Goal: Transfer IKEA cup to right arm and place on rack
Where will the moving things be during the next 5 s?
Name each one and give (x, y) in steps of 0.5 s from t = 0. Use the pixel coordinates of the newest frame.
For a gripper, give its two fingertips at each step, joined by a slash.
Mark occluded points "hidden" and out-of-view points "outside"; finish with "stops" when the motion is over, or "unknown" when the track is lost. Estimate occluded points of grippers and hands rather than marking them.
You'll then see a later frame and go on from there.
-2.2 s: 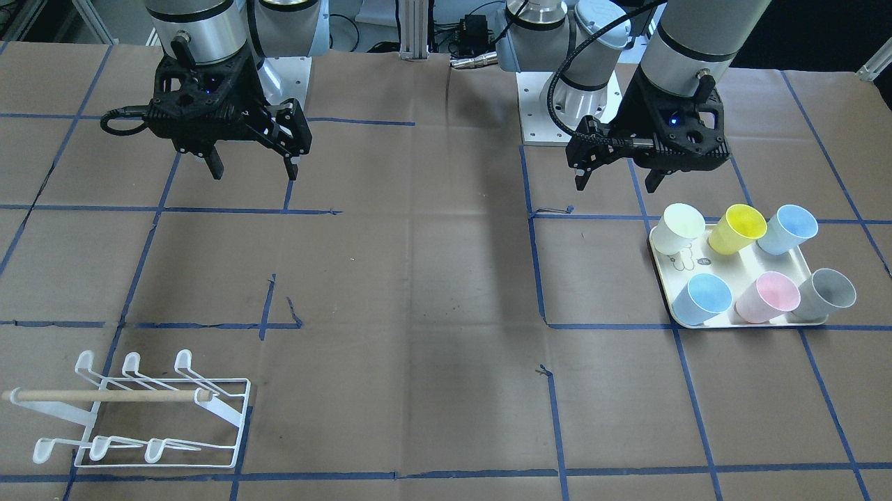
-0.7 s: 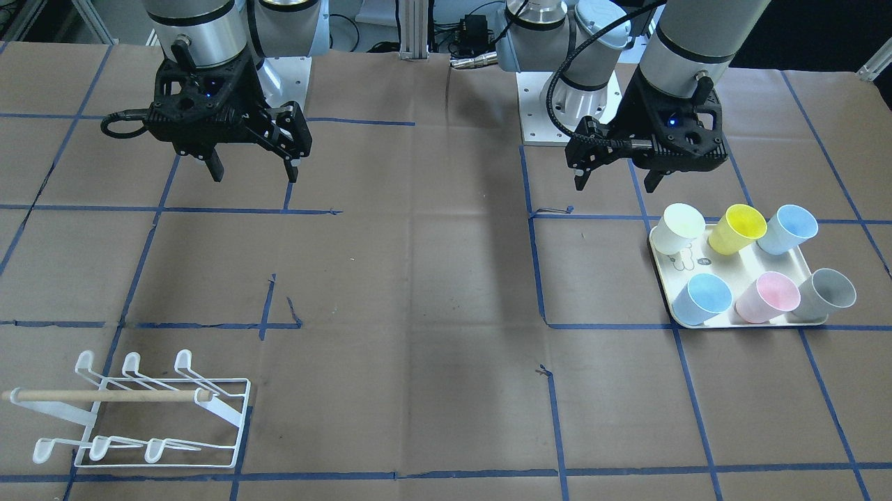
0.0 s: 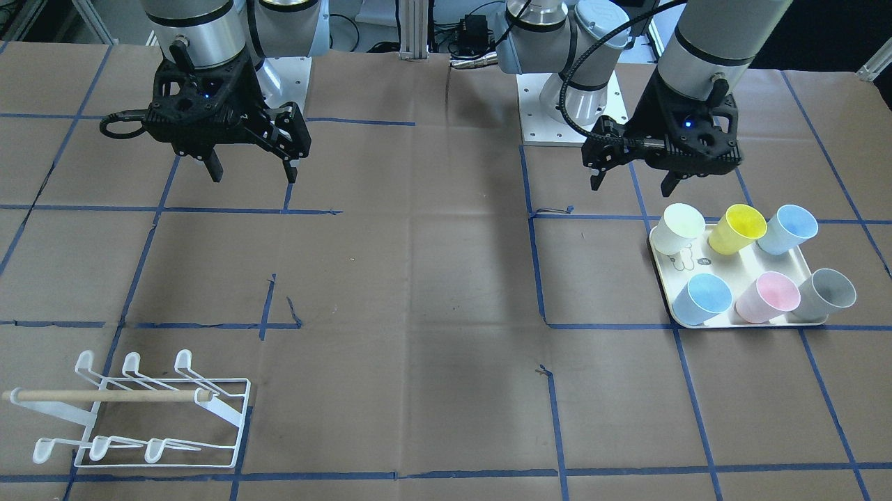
light blue cup: (702, 298) (702, 298) (702, 298) (702, 298) (702, 298) (702, 298) (703, 298) (708, 301) (712, 303) (729, 287) (688, 271)
robot's left gripper: (661, 192)/(597, 187) (751, 198)/(689, 194) (788, 201)/(729, 197) (760, 226)/(705, 223) (737, 263)/(687, 261) (723, 283)/(675, 280) (717, 292)/(669, 289) (712, 296)/(678, 294) (700, 297)/(698, 297) (721, 279)/(719, 278) (710, 247)/(709, 247)
robot's right gripper: (291, 178)/(224, 178) (292, 178)/(225, 177) (292, 178)/(225, 177) (292, 178)/(224, 178) (291, 178)/(224, 178) (292, 178)/(224, 178) (292, 178)/(225, 178) (293, 179)/(226, 178) (294, 179)/(227, 179) (298, 184)/(231, 185) (321, 207)/(255, 215)

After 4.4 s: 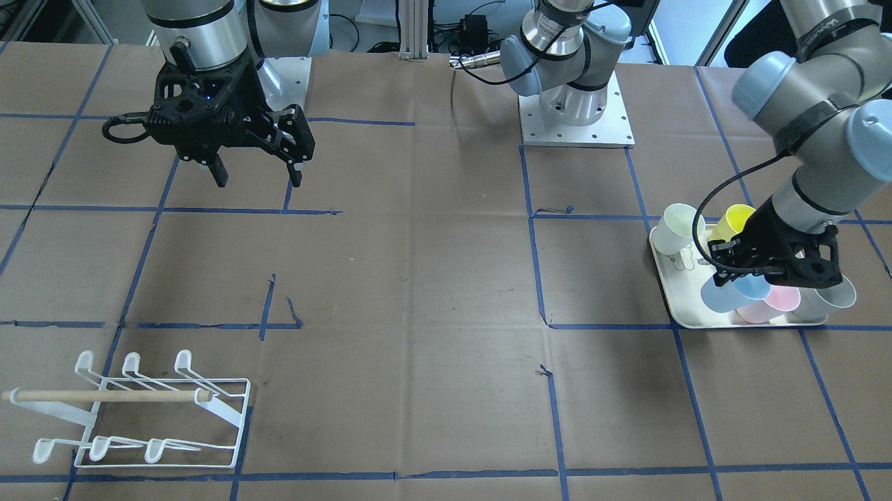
light blue cup: (734, 289) (693, 273) (651, 256) (585, 273) (517, 292) (482, 274) (456, 247) (444, 229) (439, 225) (434, 221) (433, 219)
robot's left gripper: (717, 283)/(716, 283) (716, 249)/(714, 249) (634, 240)/(633, 240) (558, 248)/(557, 247) (506, 265)/(504, 264) (468, 253)/(467, 251) (448, 215)/(447, 213) (435, 196)/(433, 194) (429, 192)/(428, 190) stops
robot's right gripper: (296, 182)/(229, 183) (318, 205)/(252, 211) (346, 210)/(289, 224) (345, 196)/(313, 215) (330, 182)/(330, 202) (324, 185)/(337, 200) (335, 210)/(346, 217) (359, 219)/(368, 222) (374, 217)/(381, 217) (389, 210)/(395, 210) (404, 220)/(407, 218)

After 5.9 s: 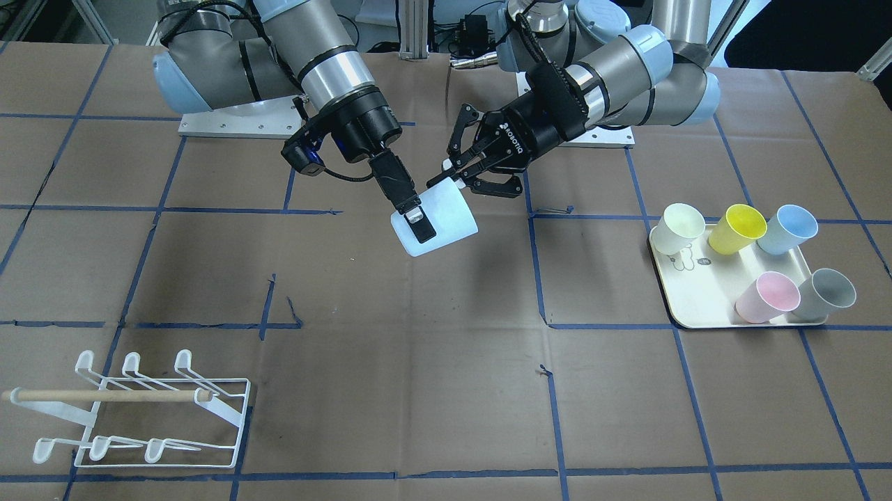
light blue cup: (433, 218) (435, 217) (424, 224) (402, 240) (314, 289) (205, 350) (104, 409) (95, 439) (109, 457) (130, 457) (147, 454)
robot's left gripper: (429, 190)/(428, 189) (430, 190)/(428, 188) (454, 208)/(420, 153) (517, 221)/(476, 160) (600, 262)/(555, 207) (626, 312)/(573, 292) (641, 273)/(586, 277) (654, 220)/(590, 221) (665, 192)/(600, 192) (715, 174)/(654, 174) (737, 156)/(684, 154)
robot's right gripper: (427, 237)/(427, 233) (430, 238)/(430, 234) (430, 238)/(430, 234) (408, 254)/(408, 251) (329, 299)/(317, 302) (226, 357)/(197, 360) (116, 424)/(62, 425) (95, 459)/(35, 460) (127, 473)/(70, 473) (143, 477)/(89, 477) (158, 467)/(107, 467)

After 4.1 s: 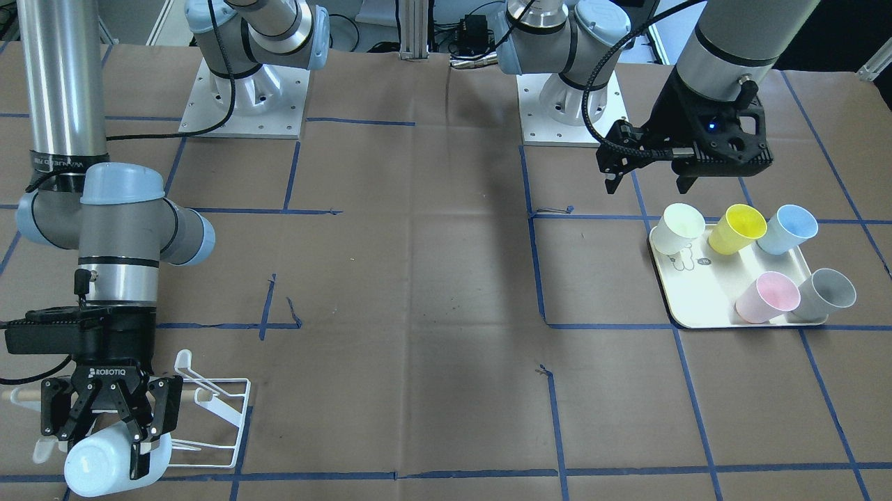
light blue cup: (117, 459) (135, 456) (152, 454) (169, 451) stops
white cup: (679, 228) (679, 228) (679, 228) (679, 228) (679, 230) (681, 233) (686, 236) (688, 240) (679, 250) (669, 261) (630, 267)
robot's left gripper: (676, 189)/(611, 189) (725, 166)/(666, 165) (739, 158)/(687, 156) (718, 186)/(670, 186) (689, 212)/(644, 211) (684, 223)/(641, 222) (678, 227)/(653, 226) (681, 230)/(680, 230) (711, 224)/(710, 224) (697, 239)/(695, 239) (610, 243)/(608, 242)
robot's right gripper: (133, 476)/(78, 476) (148, 475)/(95, 474) (158, 467)/(107, 466) (164, 462)/(92, 461) (149, 453)/(68, 455) (194, 373)/(102, 387) (264, 270)/(194, 297) (319, 231)/(279, 266) (324, 214)/(312, 245) (329, 199)/(333, 223) (333, 199)/(342, 219)

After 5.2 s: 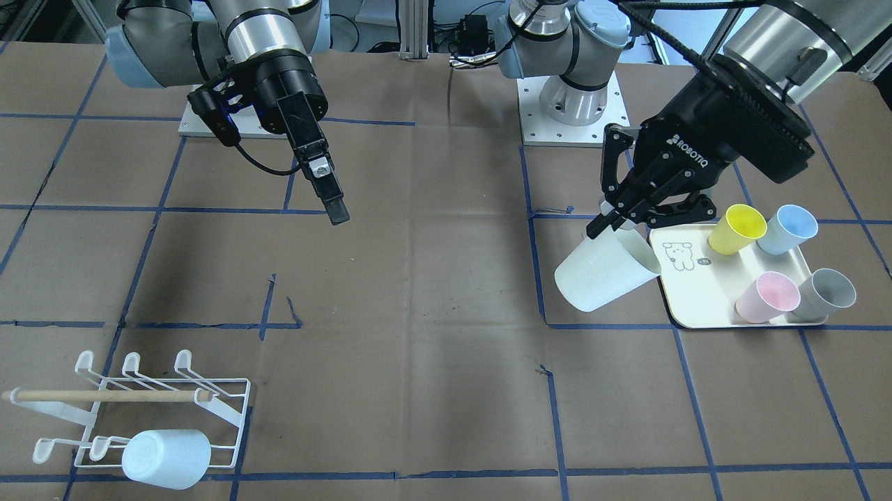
white cup: (606, 269) (547, 272) (513, 266) (491, 263) (474, 262) (458, 262) (453, 259) stops
robot's left gripper: (592, 239)/(590, 238) (536, 234)/(535, 233) (498, 233)/(497, 231) (486, 245)/(485, 244) (458, 235)/(457, 233) (454, 231)/(453, 230) (450, 229)/(449, 228) stops
robot's right gripper: (333, 201)/(342, 221) (334, 206)/(342, 224) (336, 214)/(343, 228) (338, 224)/(346, 232) (364, 221)/(369, 224) (392, 215)/(394, 215) (426, 222)/(423, 218) (441, 252)/(437, 244) (450, 268)/(443, 258) (451, 275)/(445, 263) (453, 277)/(448, 268)

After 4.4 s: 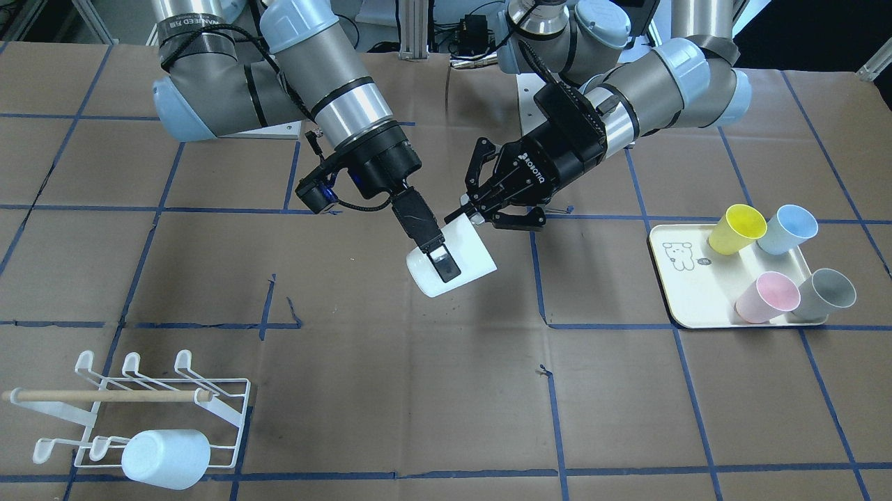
white cup: (450, 257) (451, 256) (451, 255) (449, 255) (383, 296) (306, 336) (199, 376) (91, 415) (18, 443) stops
robot's left gripper: (447, 227)/(446, 225) (448, 227)/(446, 225) (456, 236)/(442, 216) (498, 248)/(453, 188) (580, 256)/(524, 200) (656, 303)/(588, 269) (661, 264)/(595, 260) (650, 201)/(587, 204) (648, 186)/(585, 189) stops
robot's right gripper: (451, 275)/(445, 263) (453, 277)/(448, 267) (454, 275)/(448, 267) (453, 275)/(448, 266) (429, 294)/(425, 286) (301, 365)/(296, 362) (140, 424)/(114, 426) (42, 456)/outside (7, 462)/outside (15, 471)/outside (32, 471)/outside

